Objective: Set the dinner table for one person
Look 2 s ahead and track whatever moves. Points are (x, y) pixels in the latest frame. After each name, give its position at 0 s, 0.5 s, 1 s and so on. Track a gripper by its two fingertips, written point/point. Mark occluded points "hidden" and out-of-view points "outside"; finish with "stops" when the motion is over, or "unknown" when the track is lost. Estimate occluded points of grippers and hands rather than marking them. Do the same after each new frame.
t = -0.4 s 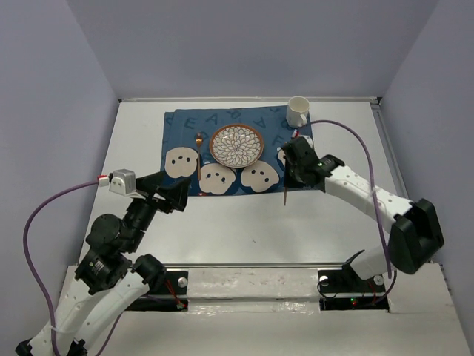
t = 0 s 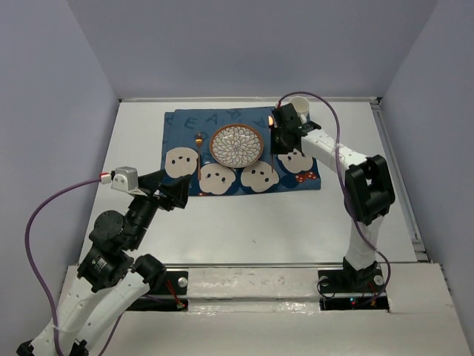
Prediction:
robot's right gripper: (272, 153)/(272, 153) (273, 155)/(274, 155) (276, 156)/(278, 156) (271, 153)/(280, 153) (291, 151)/(313, 149)

